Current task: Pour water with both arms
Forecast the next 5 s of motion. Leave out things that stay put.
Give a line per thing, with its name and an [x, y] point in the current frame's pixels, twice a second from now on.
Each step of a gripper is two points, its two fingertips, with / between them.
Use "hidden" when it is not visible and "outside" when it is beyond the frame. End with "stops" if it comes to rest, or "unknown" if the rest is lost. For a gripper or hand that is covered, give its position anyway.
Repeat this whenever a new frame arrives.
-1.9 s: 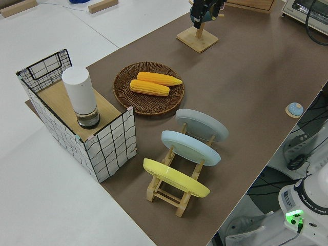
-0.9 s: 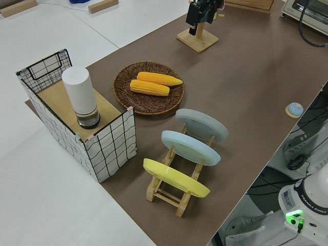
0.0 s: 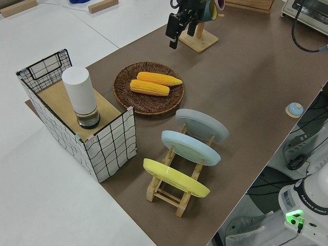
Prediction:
robot's left gripper: [190, 35]/[174, 46] [177, 48]/[158, 61] [159, 69]/[136, 85] [143, 81]/[116, 98] [125, 85]/[96, 102] [115, 95]/[86, 114] [107, 99]/[79, 118] [100, 96]/[72, 115] [99, 91]/[73, 111] [97, 92]/[71, 112] [91, 98]/[74, 111]
robot's right gripper: outside outside outside/[251, 1] outside/[232, 5] outside/[222, 2] outside/[215, 1] outside outside outside outside outside

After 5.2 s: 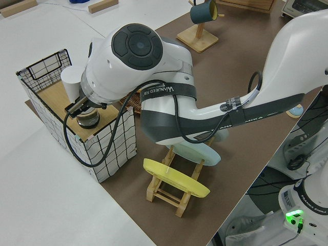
white and clear water bottle: [81, 97] [81, 81] [82, 64] [92, 51] [122, 47] [151, 44] [172, 50] [194, 56] [208, 58] [219, 58] [231, 59]
pink mug: hidden hidden hidden [250, 43] [241, 63] [232, 79] [230, 78] [228, 78] stops
robot's left gripper: [91, 98]/[74, 111] [83, 86]/[65, 100] [85, 70]/[67, 84] [99, 48]/[83, 62] [132, 42]/[119, 55] [165, 47]/[154, 59] [193, 54]/[184, 65] [204, 60]/[195, 71] [207, 60]/[198, 71] [224, 60]/[214, 70] [237, 62]/[227, 71]
robot's right gripper: outside outside [259, 9]/[259, 10] [259, 41]/[259, 41] [253, 67]/[252, 67] [240, 76]/[239, 76] [238, 74]/[234, 75] [245, 56]/[230, 56] [262, 20]/[247, 19] outside outside

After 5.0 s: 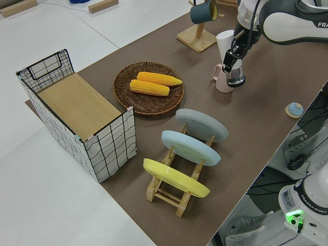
white and clear water bottle: [231, 59] [241, 63] [252, 66] [258, 70] [255, 75] [253, 79] [253, 79] [253, 78] [253, 78] stops
robot's left gripper: [237, 62]/[227, 71] [248, 61]/[241, 70] [257, 70]/[250, 79] [263, 74]/[256, 82] [258, 81]/[251, 89] [258, 81]/[251, 88] [259, 81]/[252, 88] [259, 80]/[252, 87] [258, 81]/[253, 88] [258, 80]/[253, 88] [254, 75]/[249, 83]

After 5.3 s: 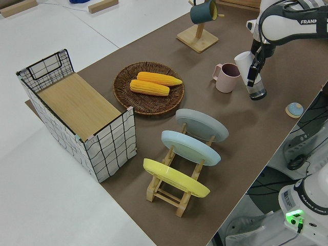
white and clear water bottle: [250, 76] [229, 77] [208, 78] [176, 64] [143, 47] [110, 32] [93, 51] [75, 69] [71, 79] [73, 84] [75, 86]
robot's left gripper: [254, 78]/[250, 86] [253, 79]/[248, 87] [219, 83]/[215, 94] [181, 43]/[175, 55] [158, 9]/[150, 21] [118, 34]/[105, 47] [90, 62]/[74, 75] [79, 78]/[62, 92] [81, 79]/[64, 92] [83, 84]/[68, 99] [84, 88]/[69, 102]

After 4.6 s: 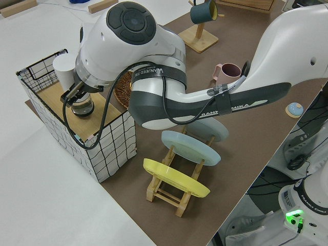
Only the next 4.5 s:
robot's left gripper: [84, 86]/[68, 100] [84, 89]/[69, 103] [87, 85]/[65, 104] [87, 85]/[64, 106] [95, 80]/[73, 102] [110, 79]/[86, 100] [137, 65]/[117, 85] [166, 43]/[150, 61] [194, 25]/[178, 38] [206, 19]/[190, 29]

